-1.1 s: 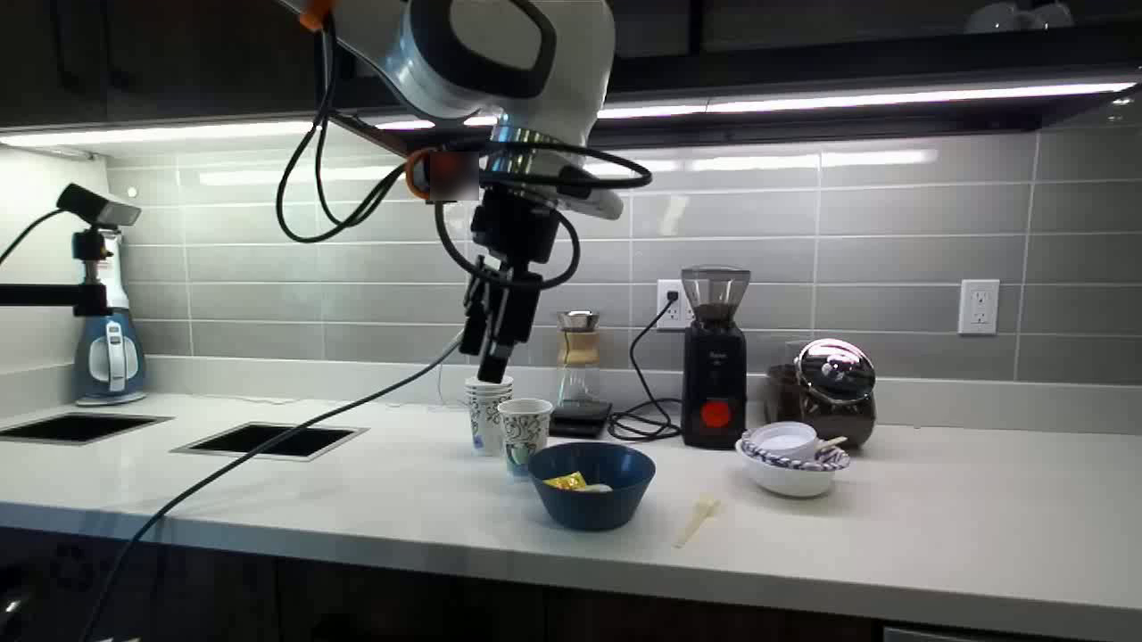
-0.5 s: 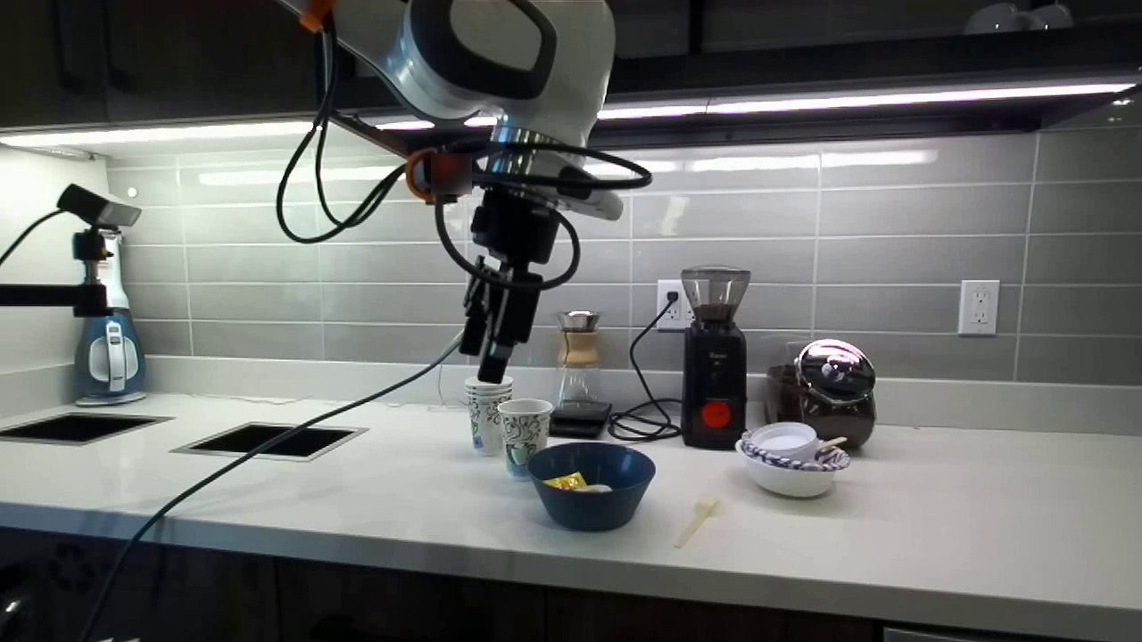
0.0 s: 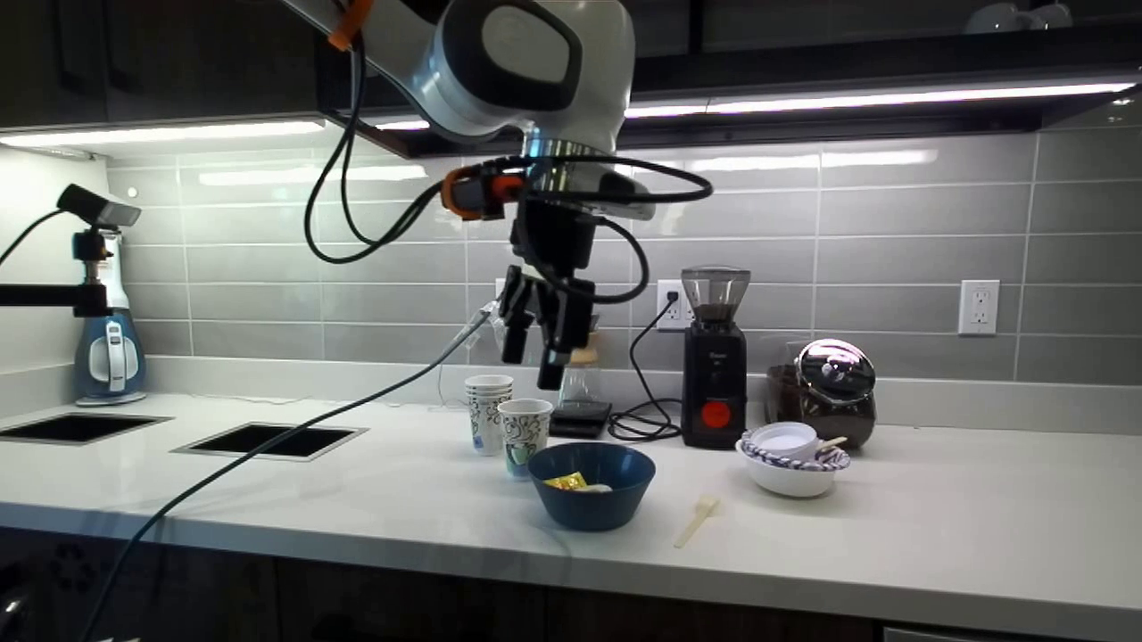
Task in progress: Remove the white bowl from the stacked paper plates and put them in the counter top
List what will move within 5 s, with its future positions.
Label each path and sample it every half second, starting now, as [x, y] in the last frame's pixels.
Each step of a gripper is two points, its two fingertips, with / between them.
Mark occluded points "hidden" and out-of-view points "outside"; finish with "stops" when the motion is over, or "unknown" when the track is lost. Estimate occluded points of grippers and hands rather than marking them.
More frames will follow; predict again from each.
gripper: [549, 389]/[515, 365] [673, 401]/[622, 381] [742, 381]/[685, 366] [764, 384]/[705, 370] [764, 384]/[706, 370] [800, 414]/[739, 398] [827, 435]/[767, 418] [824, 447]/[779, 432] [813, 452]/[787, 443] [807, 445]/[802, 443] [808, 434]/[805, 433]

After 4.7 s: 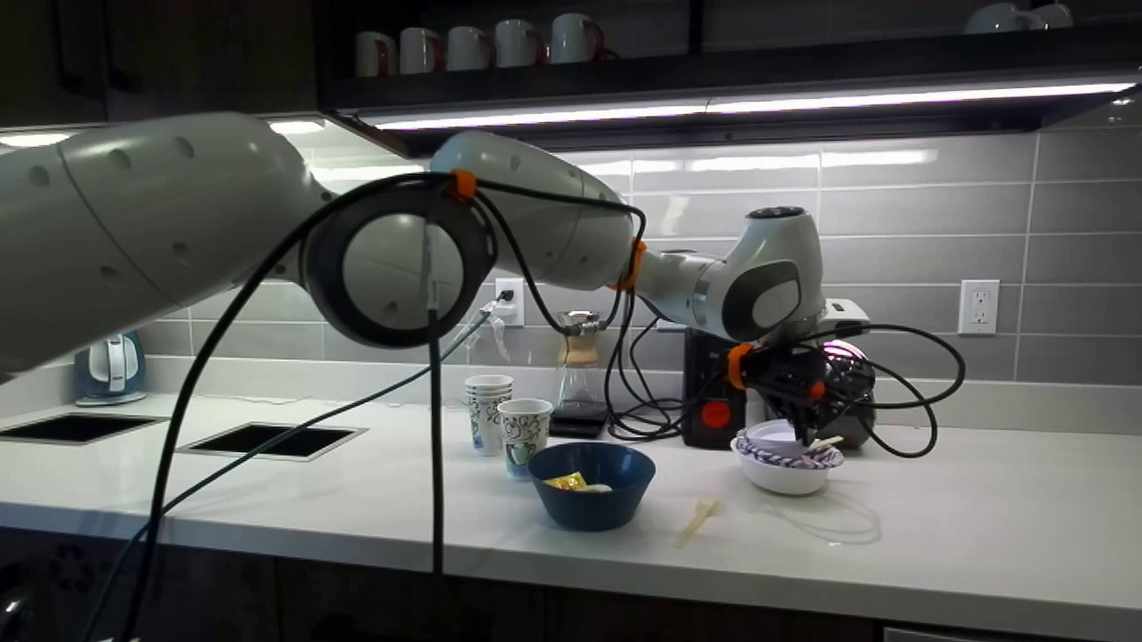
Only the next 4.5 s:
small white bowl: [778, 439] [765, 419] [736, 415] [700, 420] [676, 433] [673, 453] stops
gripper: [807, 443]/[804, 442] [802, 424]/[799, 423] [754, 399]/[752, 397] [708, 415]/[705, 413] [700, 446]/[697, 444] [700, 459]/[693, 454] [712, 438]/[680, 419] [733, 360]/[689, 346] [717, 336]/[670, 331] [705, 316]/[655, 315]

